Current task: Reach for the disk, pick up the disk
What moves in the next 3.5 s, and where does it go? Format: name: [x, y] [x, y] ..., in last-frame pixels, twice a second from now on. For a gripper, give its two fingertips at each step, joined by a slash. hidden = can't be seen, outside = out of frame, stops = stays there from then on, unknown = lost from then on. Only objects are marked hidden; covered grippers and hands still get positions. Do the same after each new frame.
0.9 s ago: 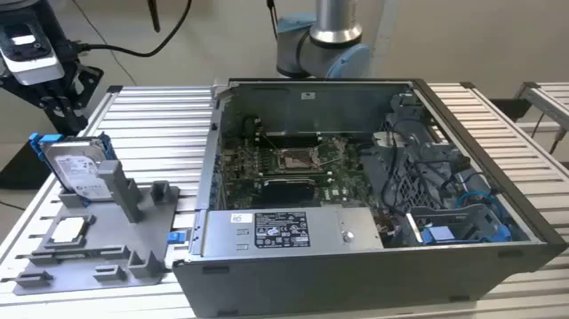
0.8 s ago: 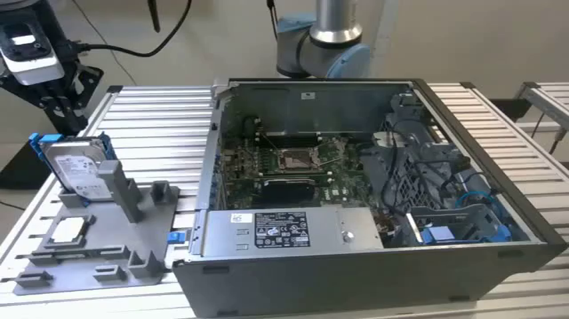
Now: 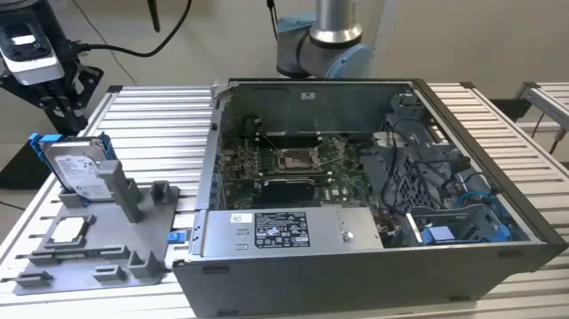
gripper: [90, 137]/[90, 137] [90, 137]/[90, 137] [85, 135]/[85, 135] [74, 136]/[74, 136] [63, 136]/[63, 136] [55, 136]/[55, 136] stops

